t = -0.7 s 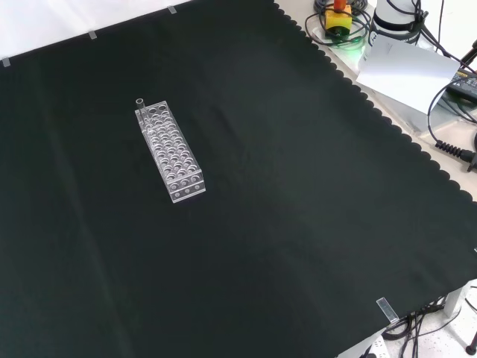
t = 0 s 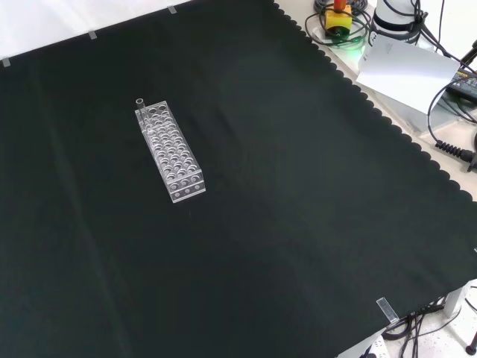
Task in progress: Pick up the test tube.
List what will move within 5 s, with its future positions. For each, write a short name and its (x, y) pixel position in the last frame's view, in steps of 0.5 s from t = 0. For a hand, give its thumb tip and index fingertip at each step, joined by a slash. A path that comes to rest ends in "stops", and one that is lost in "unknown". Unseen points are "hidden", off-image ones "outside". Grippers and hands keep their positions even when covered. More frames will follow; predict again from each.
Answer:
white robot hand: outside outside (218, 18)/(157, 0) (204, 35)/(143, 19) (184, 59)/(127, 46) (168, 80)/(117, 71) (168, 100)/(121, 97) (171, 111)/(132, 109) (168, 119)/(138, 119) (156, 121)/(141, 116) (146, 117)/(128, 106)

